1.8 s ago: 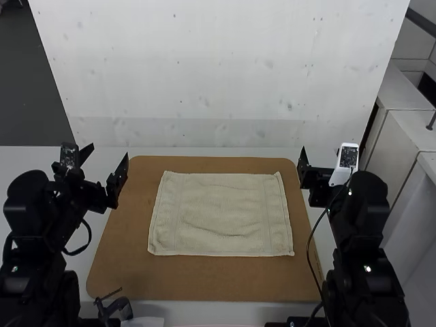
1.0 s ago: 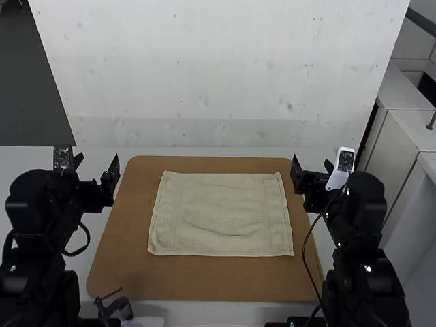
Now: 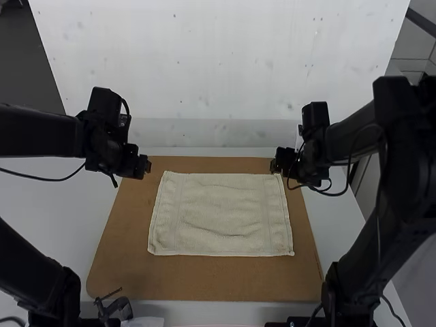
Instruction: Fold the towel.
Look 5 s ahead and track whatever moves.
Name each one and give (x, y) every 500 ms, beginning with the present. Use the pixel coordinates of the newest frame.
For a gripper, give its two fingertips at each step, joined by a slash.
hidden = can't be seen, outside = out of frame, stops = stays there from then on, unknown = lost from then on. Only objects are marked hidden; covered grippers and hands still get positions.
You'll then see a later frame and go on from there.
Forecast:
beige towel: (221, 214) (221, 214) (221, 214) (221, 214) (221, 214) (222, 197) (222, 180) (222, 185) (221, 199) (221, 206) (221, 207)
left gripper: (124, 166)/(149, 170) (125, 145)/(151, 150) (132, 151)/(155, 156) (153, 167)/(168, 172) (166, 174)/(176, 181) (166, 155)/(172, 159) (166, 136)/(169, 137) (164, 150)/(167, 150) (156, 180)/(159, 181) (156, 195)/(159, 195) (158, 197)/(161, 198)
right gripper: (271, 172)/(294, 176) (265, 173)/(283, 176) (270, 176)/(275, 175) (270, 176)/(274, 175) (270, 176)/(274, 175) (273, 158)/(277, 157) (276, 140)/(279, 140) (278, 159)/(282, 159) (279, 185)/(282, 185) (280, 195)/(284, 195) (279, 196)/(283, 196)

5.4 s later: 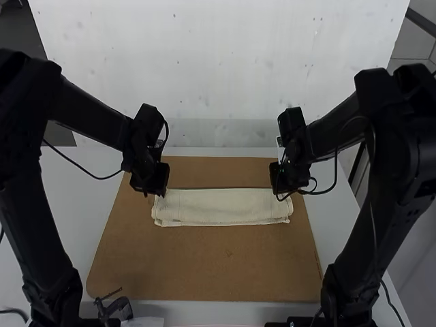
beige towel: (221, 207) (222, 208) (222, 208) (232, 207) (247, 205) (257, 202) (256, 199) (247, 199) (240, 198) stops
left gripper: (161, 197)/(163, 198) (147, 172)/(164, 176) (139, 156)/(164, 161) (138, 157)/(163, 162) (136, 157)/(161, 162) (135, 158)/(160, 163) (132, 159)/(158, 163) (128, 161)/(154, 165) (124, 163)/(150, 167) stops
right gripper: (278, 196)/(281, 196) (275, 189)/(292, 192) (278, 197)/(298, 203) (289, 201)/(302, 205) (303, 192)/(307, 194) (300, 183)/(303, 184) (272, 178)/(275, 179) (242, 182)/(245, 182) (221, 181)/(225, 182) (218, 172)/(225, 173) (229, 186)/(236, 188)

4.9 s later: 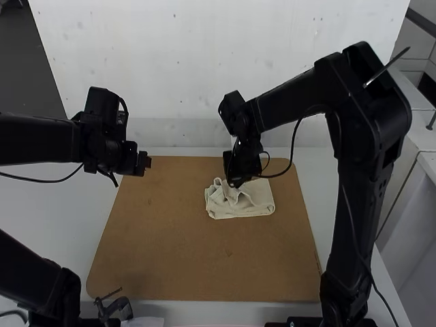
left gripper: (123, 164)/(149, 168) (123, 165)/(150, 169) (123, 166)/(150, 170) (123, 165)/(150, 169) (123, 165)/(150, 169) (124, 165)/(150, 170) (124, 166)/(150, 170) (124, 166)/(150, 170) (123, 164)/(149, 168) (116, 156)/(144, 159) (112, 162)/(140, 165)
right gripper: (230, 186)/(237, 188) (227, 189)/(234, 190) (226, 193)/(233, 195) (224, 199)/(231, 201) (223, 204)/(229, 205) (222, 205)/(226, 207) (217, 207)/(220, 208) (204, 203)/(207, 204) (202, 196)/(210, 198) (218, 153)/(230, 154) (268, 159)/(287, 163)

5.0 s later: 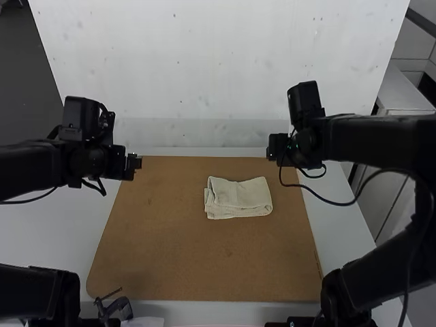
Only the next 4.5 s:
left gripper: (112, 162)/(140, 165) (109, 159)/(139, 161) (107, 155)/(138, 157) (102, 147)/(134, 150) (89, 143)/(124, 147) (69, 141)/(107, 138) (54, 141)/(94, 136) (64, 149)/(102, 145) (73, 157)/(111, 155) (81, 163)/(117, 163)
right gripper: (268, 159)/(287, 163) (288, 144)/(317, 150) (314, 132)/(349, 141) (314, 133)/(352, 142) (314, 133)/(352, 141) (315, 131)/(353, 140) (311, 137)/(348, 145) (308, 143)/(344, 150) (305, 150)/(340, 154) (302, 155)/(337, 158)

